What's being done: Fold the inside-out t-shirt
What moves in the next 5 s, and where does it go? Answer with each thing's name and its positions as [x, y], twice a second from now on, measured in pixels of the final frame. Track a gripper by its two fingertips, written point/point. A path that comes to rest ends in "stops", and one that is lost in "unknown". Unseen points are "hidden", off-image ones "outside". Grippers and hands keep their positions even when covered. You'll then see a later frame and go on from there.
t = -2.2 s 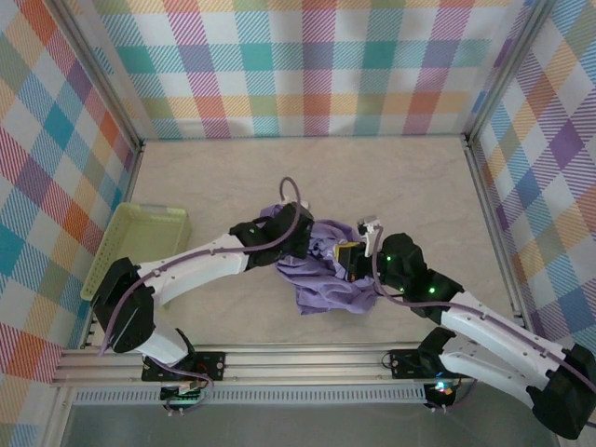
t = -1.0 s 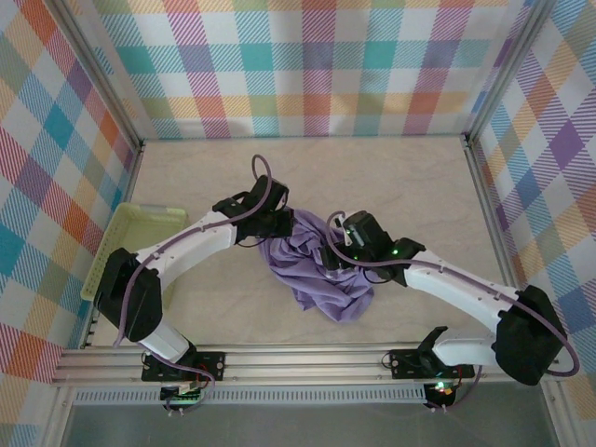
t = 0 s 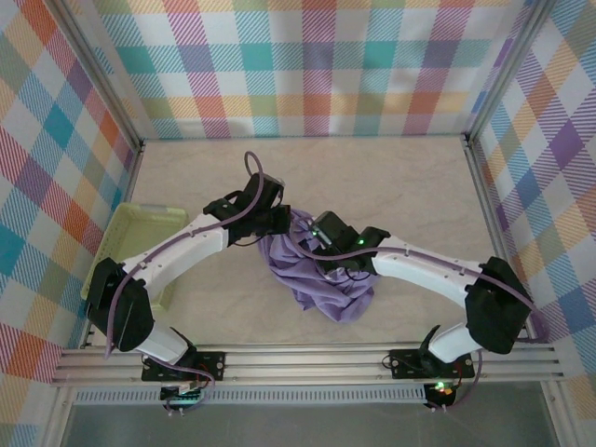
purple t-shirt: [318, 265] [319, 228] [321, 251] [324, 250] [326, 251] [327, 250] [324, 247] [321, 246] stops
robot's left gripper: [285, 221]/[286, 221] [265, 181]/[266, 181] [256, 238]/[266, 237] [279, 226]/[305, 240] [308, 235]/[324, 252] [316, 234]/[317, 234] [306, 211]/[307, 211] [305, 208]/[306, 208] [304, 208]/[305, 208] [303, 206]/[304, 206] [299, 202]/[300, 202]
robot's right gripper: [323, 254]/[327, 252] [377, 205]/[378, 204] [361, 239]/[362, 239] [356, 235]/[357, 235] [356, 236]/[357, 236] [369, 223]/[370, 223] [355, 212]/[371, 212] [309, 249]/[318, 245] [308, 241]/[316, 238] [309, 244]/[316, 242] [310, 246]/[311, 246]

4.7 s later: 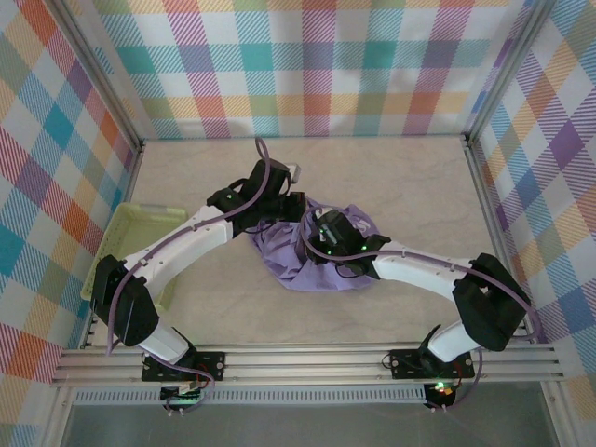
robot's left gripper: [301, 206]/[302, 206] [296, 198]/[297, 198] [300, 202]/[301, 202] [301, 204]/[302, 204] [303, 205]/[304, 205] [304, 206]/[304, 205] [303, 205]/[304, 205] [300, 210]/[301, 210] [313, 219]/[314, 219] [301, 222]/[301, 222] [301, 222]/[302, 222]
robot's right gripper: [309, 246]/[315, 245] [307, 246]/[307, 245] [341, 223]/[341, 223] [335, 254]/[345, 253] [326, 250]/[337, 246] [326, 247]/[332, 245] [327, 246]/[329, 245] [321, 234]/[322, 233] [327, 221]/[327, 221] [316, 246]/[326, 243] [314, 269]/[323, 266]

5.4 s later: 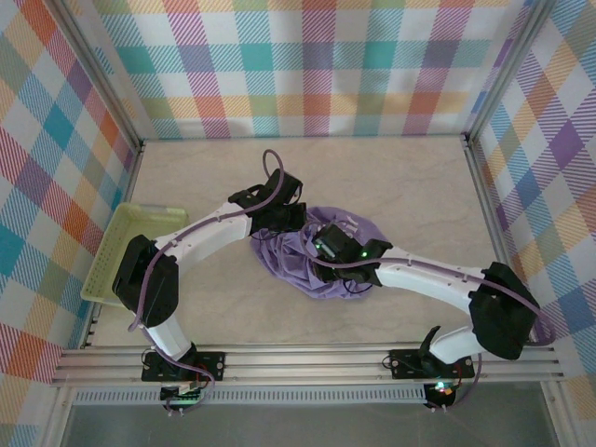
robot's left gripper: [301, 222]/[302, 222] [301, 222]/[302, 222] [301, 222]/[301, 222] [307, 229]/[308, 229] [300, 224]/[301, 224] [283, 241]/[311, 247] [318, 270]/[334, 278] [320, 277]/[321, 278] [321, 278]/[322, 279] [328, 279]/[328, 279] [328, 279]/[329, 280]
robot's right gripper: [320, 267]/[328, 265] [321, 264]/[324, 263] [321, 259]/[321, 259] [324, 238]/[325, 238] [360, 240]/[361, 240] [356, 239]/[357, 239] [352, 235]/[353, 235] [374, 228]/[375, 229] [380, 238]/[381, 238] [373, 241]/[389, 247] [371, 273]/[387, 278]

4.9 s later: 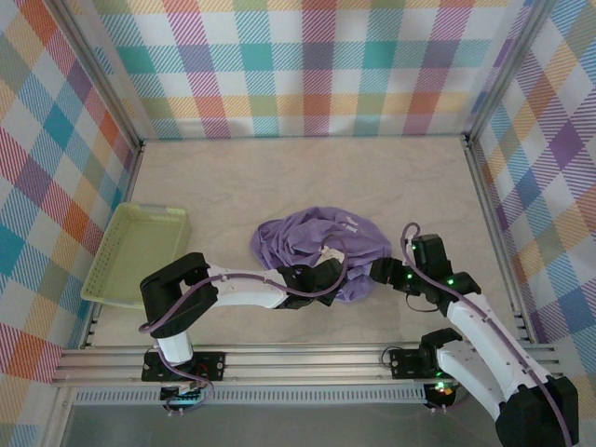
robot's left gripper: [328, 279]/[329, 280] [328, 279]/[328, 279] [321, 270]/[322, 271] [324, 278]/[325, 278] [325, 271]/[338, 280] [342, 265]/[350, 270] [340, 272]/[341, 272] [344, 284]/[344, 285] [346, 288]/[347, 289] [340, 281]/[351, 290] [340, 250]/[356, 258]
robot's right gripper: [372, 270]/[391, 276] [378, 268]/[379, 268] [402, 263]/[402, 263] [388, 242]/[397, 246] [386, 251]/[396, 255] [375, 258]/[381, 261] [372, 260]/[377, 263] [377, 257]/[386, 261] [374, 256]/[375, 257] [373, 244]/[373, 244] [368, 235]/[369, 236]

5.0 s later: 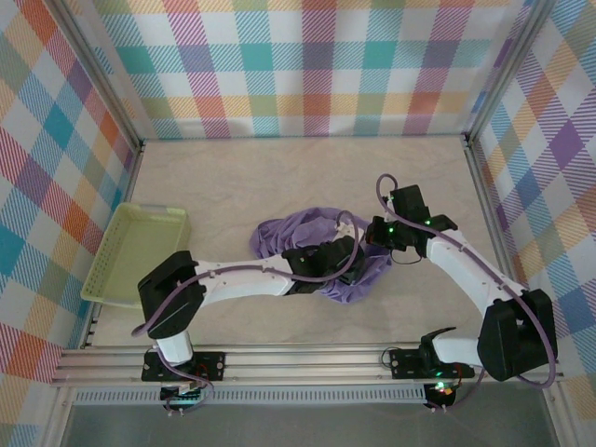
robot's left gripper: [340, 250]/[356, 258] [344, 252]/[347, 253] [342, 251]/[345, 253] [341, 252]/[345, 254] [335, 260]/[340, 261] [332, 258]/[338, 260] [318, 254]/[324, 255] [309, 251]/[316, 252] [294, 246]/[301, 246] [294, 246]/[300, 246] [288, 245]/[295, 245]
robot's right gripper: [368, 235]/[369, 236] [365, 233]/[369, 234] [367, 256]/[373, 257] [361, 273]/[368, 275] [351, 270]/[363, 272] [362, 270]/[365, 270] [382, 283]/[385, 283] [386, 290]/[388, 291] [381, 291]/[391, 295] [364, 271]/[376, 274] [374, 274]/[376, 275]

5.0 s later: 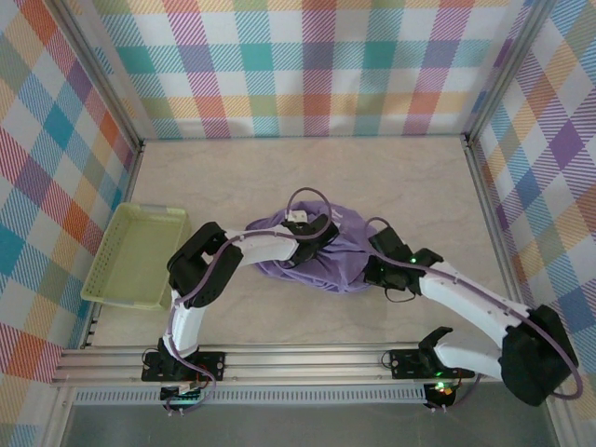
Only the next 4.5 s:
robot's right gripper: [374, 274]/[376, 274] [384, 294]/[394, 297] [361, 276]/[368, 278] [358, 279]/[366, 280] [355, 289]/[366, 290] [365, 290]/[366, 290] [367, 287]/[368, 287] [361, 285]/[368, 286] [355, 284]/[364, 284] [361, 282]/[362, 282]

